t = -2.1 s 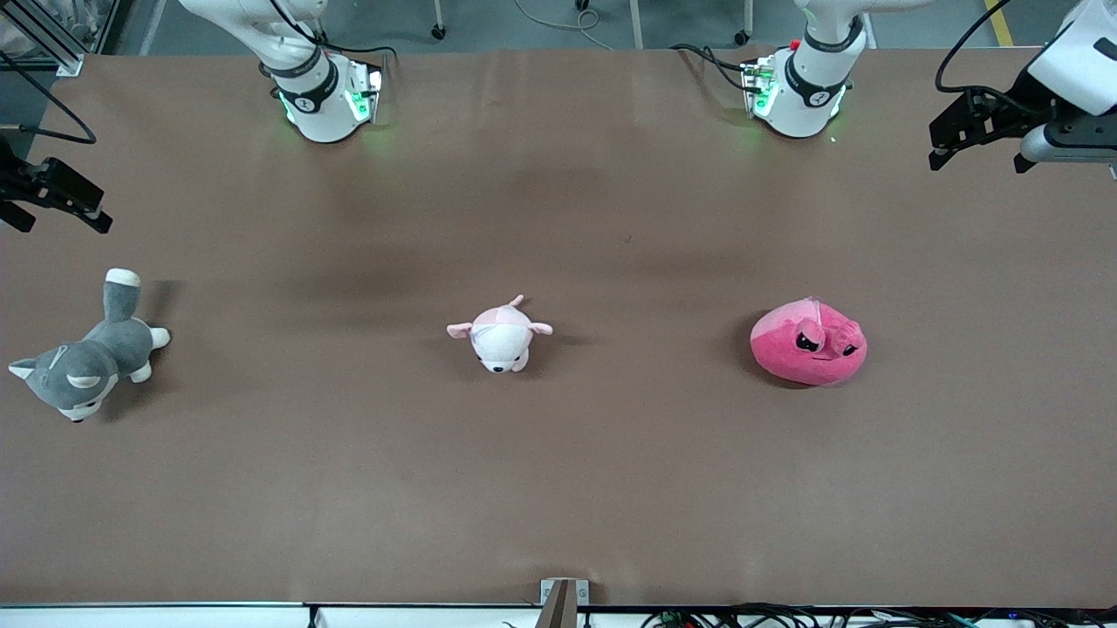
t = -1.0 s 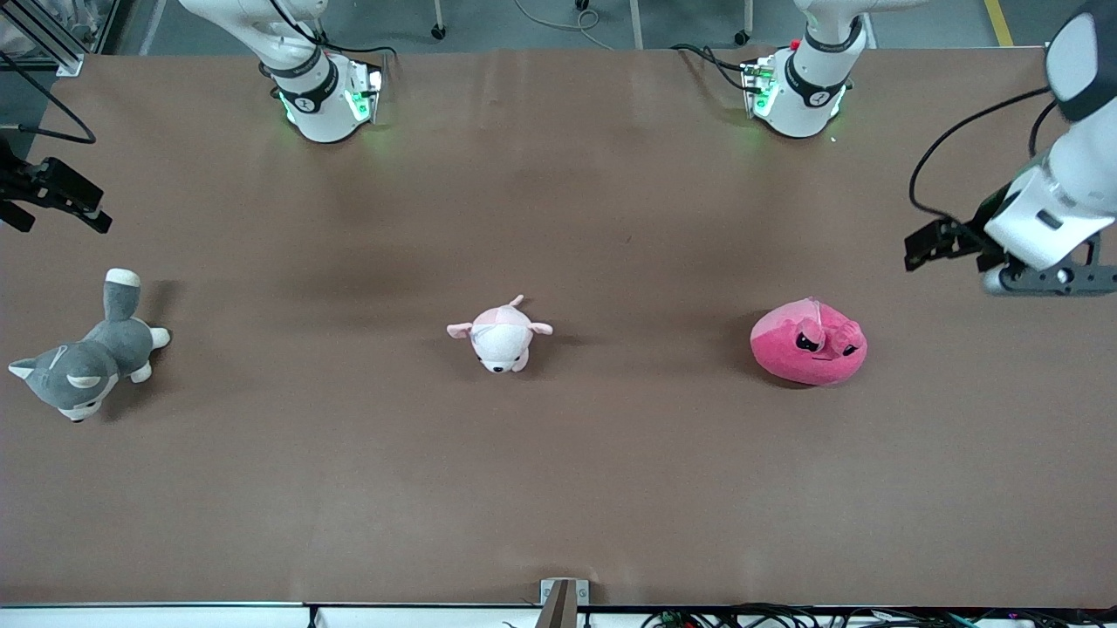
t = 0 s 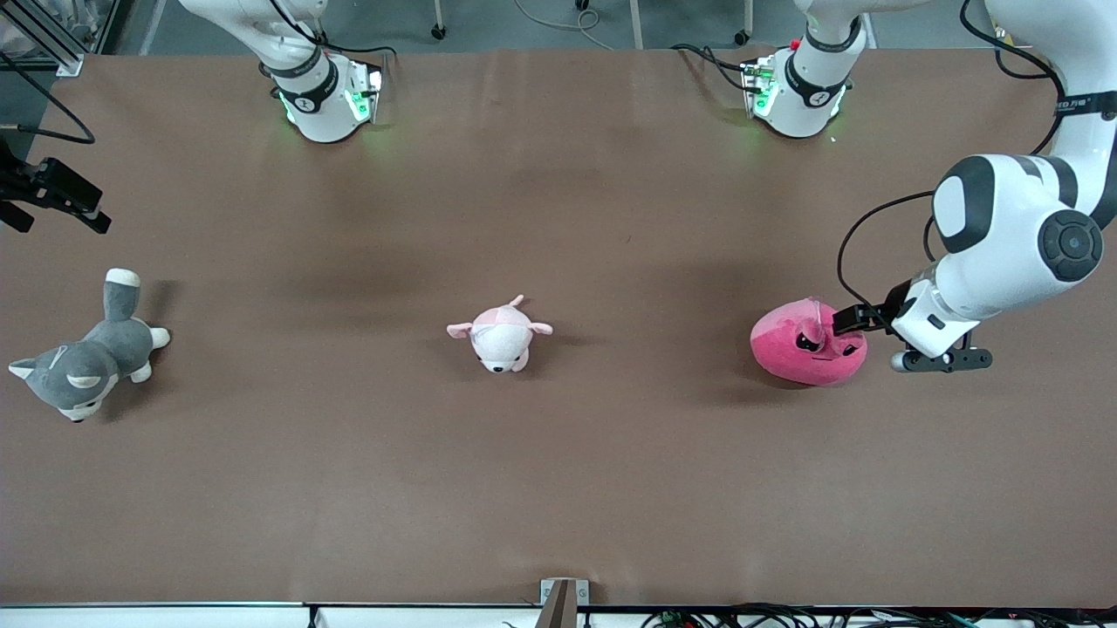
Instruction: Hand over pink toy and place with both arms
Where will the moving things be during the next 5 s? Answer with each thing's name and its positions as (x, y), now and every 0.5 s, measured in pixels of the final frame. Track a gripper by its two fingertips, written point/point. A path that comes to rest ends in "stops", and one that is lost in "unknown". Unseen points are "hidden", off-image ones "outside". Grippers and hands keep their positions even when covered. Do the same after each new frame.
round bright pink plush toy: (808, 344) (809, 344) (810, 344) (804, 358) (735, 327) (589, 257) (453, 226) (407, 222) (393, 231) stops
robot's left gripper: (838, 331)/(886, 329) (836, 336)/(874, 334) (848, 339)/(854, 338) (824, 333)/(829, 333) (749, 295)/(755, 294) (609, 215)/(615, 213) (466, 177)/(473, 175) (399, 185)/(405, 184) (391, 195)/(397, 193) stops
robot's right gripper: (32, 226)/(104, 228) (31, 227)/(103, 228) (31, 227)/(102, 229) (27, 227)/(99, 229) (31, 211)/(100, 210) (48, 207)/(111, 203) (143, 224)/(189, 204) (245, 231)/(276, 203) (285, 224)/(313, 195) (306, 221)/(334, 192) (320, 226)/(350, 198)

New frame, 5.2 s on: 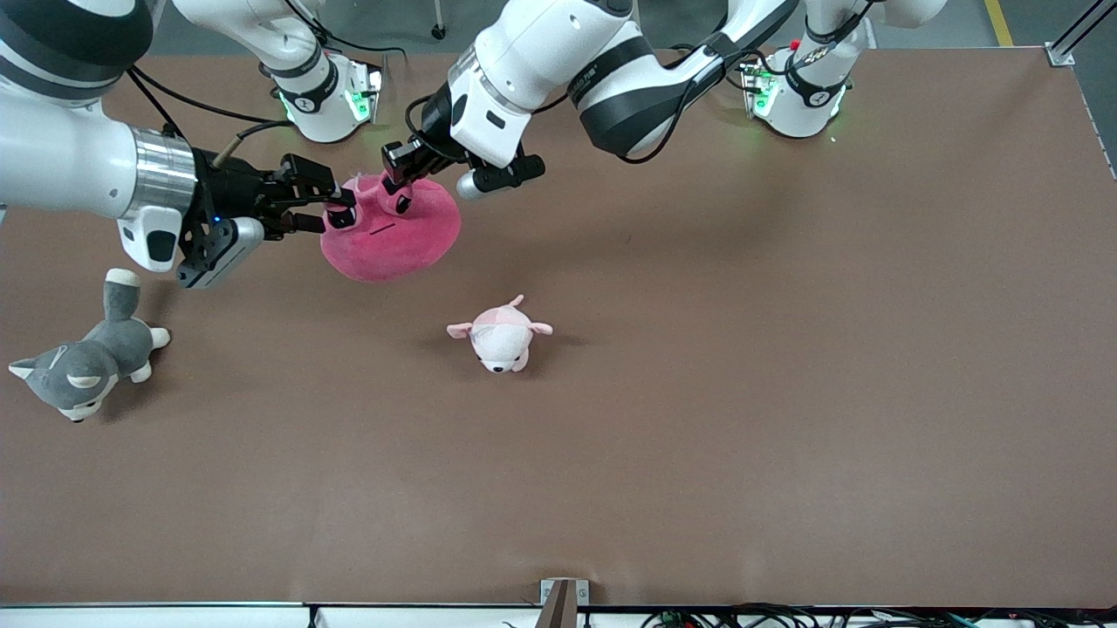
round bright pink plush toy: (389, 229) (397, 226) (404, 224) (354, 245) (259, 286) (259, 316) (273, 343) (281, 362) stops
robot's left gripper: (387, 189)/(393, 187) (387, 189)/(393, 187) (386, 189)/(393, 187) (413, 212)/(455, 195) (571, 272)/(626, 248) (748, 315)/(806, 289) (854, 303)/(926, 290) (950, 251)/(1031, 247) (953, 200)/(1034, 197) (946, 192)/(1025, 189) (936, 196)/(1013, 194)
robot's right gripper: (324, 224)/(353, 198) (336, 217)/(347, 208) (340, 211)/(343, 208) (330, 212)/(334, 210) (237, 259)/(240, 257) (224, 321)/(227, 321) (230, 343)/(232, 342) (229, 350)/(231, 349) (230, 353)/(232, 352) (235, 354)/(237, 353) (239, 355)/(240, 355)

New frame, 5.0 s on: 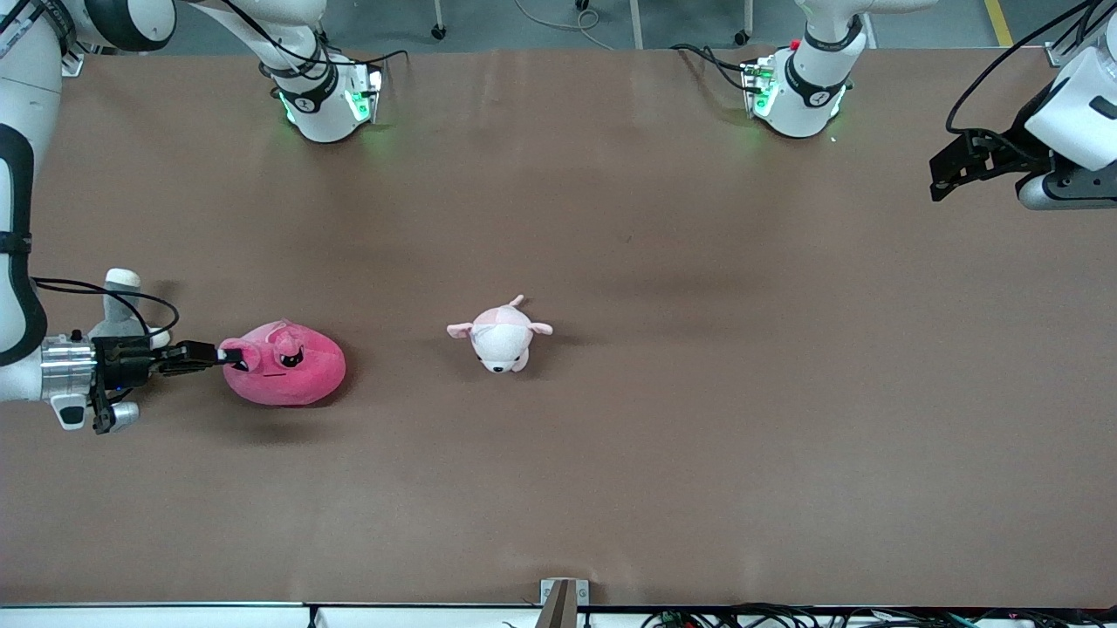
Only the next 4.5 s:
robot's right gripper: (239, 355)/(240, 354) (242, 356)/(244, 354) (203, 368)/(219, 357) (124, 329)/(156, 314) (65, 301)/(129, 287) (20, 303)/(92, 299) outside/(69, 300) outside/(64, 273) (10, 250)/(83, 251) (5, 240)/(81, 242)

